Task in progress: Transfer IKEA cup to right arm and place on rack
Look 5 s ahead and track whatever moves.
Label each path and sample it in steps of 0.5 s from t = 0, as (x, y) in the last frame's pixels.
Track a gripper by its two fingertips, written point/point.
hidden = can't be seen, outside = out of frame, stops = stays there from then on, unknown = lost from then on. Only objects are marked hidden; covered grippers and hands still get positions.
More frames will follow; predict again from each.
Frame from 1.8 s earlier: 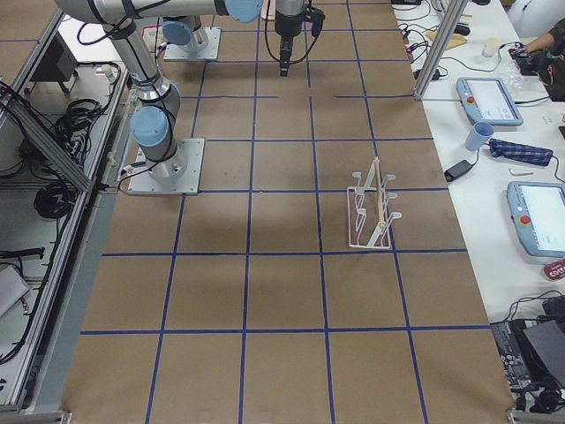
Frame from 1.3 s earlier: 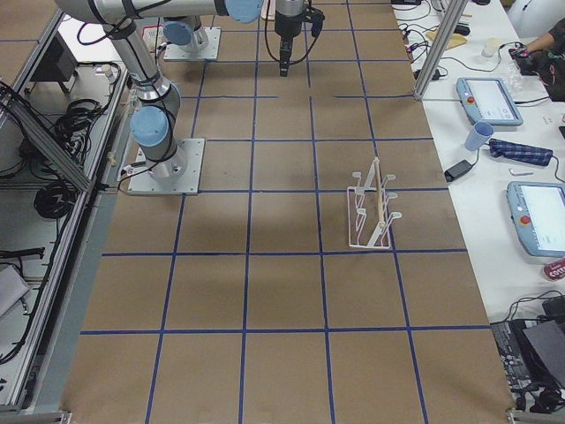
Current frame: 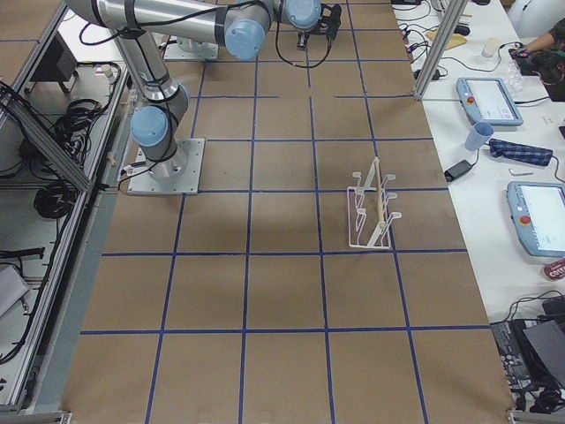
black gripper: (301, 49)/(301, 44) (303, 20)/(303, 25) (305, 11)/(305, 18) (307, 5)/(307, 12) stops

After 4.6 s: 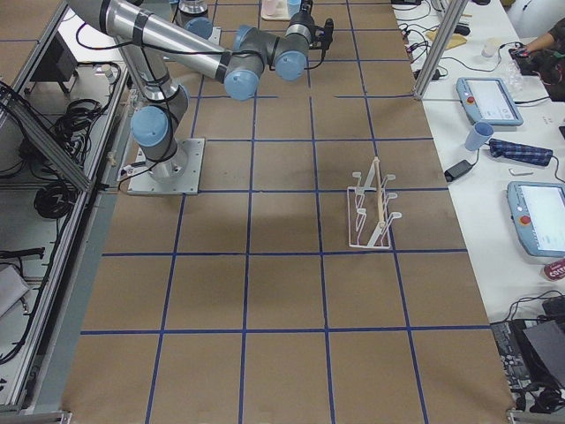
black gripper: (306, 1)/(306, 8) (306, 2)/(306, 9) (305, 1)/(305, 9) (304, 1)/(305, 7) (303, 0)/(305, 6) (301, 0)/(304, 5) (299, 0)/(303, 4) (299, 0)/(303, 4) (303, 0)/(307, 4) (307, 0)/(312, 4) (306, 28)/(312, 28)

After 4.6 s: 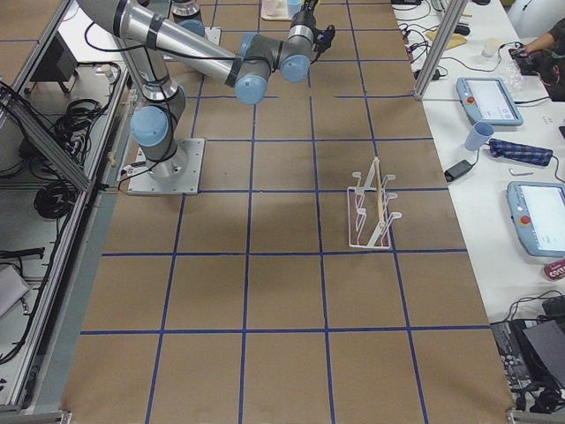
yellow cup: hidden hidden hidden (312, 99) (322, 122) (332, 143) (341, 154) (349, 165) (354, 172) (354, 177) (353, 181)
black gripper: (308, 0)/(313, 4) (306, 36)/(311, 35) (304, 71)/(310, 66) (305, 104)/(311, 94) (322, 124)/(323, 116) (336, 142)/(333, 135) (346, 154)/(342, 146) (355, 166)/(350, 158) (360, 173)/(355, 165) (361, 178)/(355, 170) (360, 184)/(354, 174)

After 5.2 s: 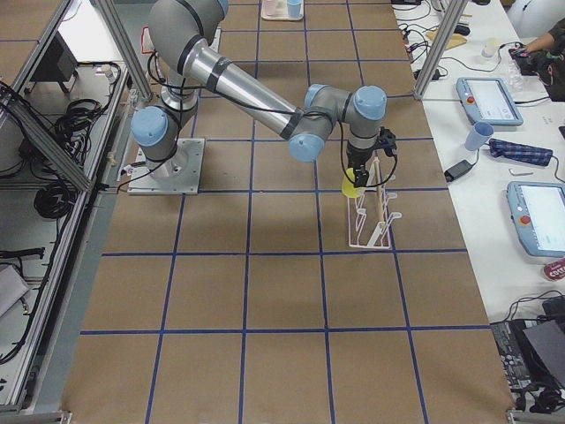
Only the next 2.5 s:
black gripper: (359, 185)/(354, 176) (343, 155)/(340, 146) (326, 124)/(326, 116) (311, 107)/(312, 100) (296, 94)/(297, 88) (281, 82)/(282, 75)

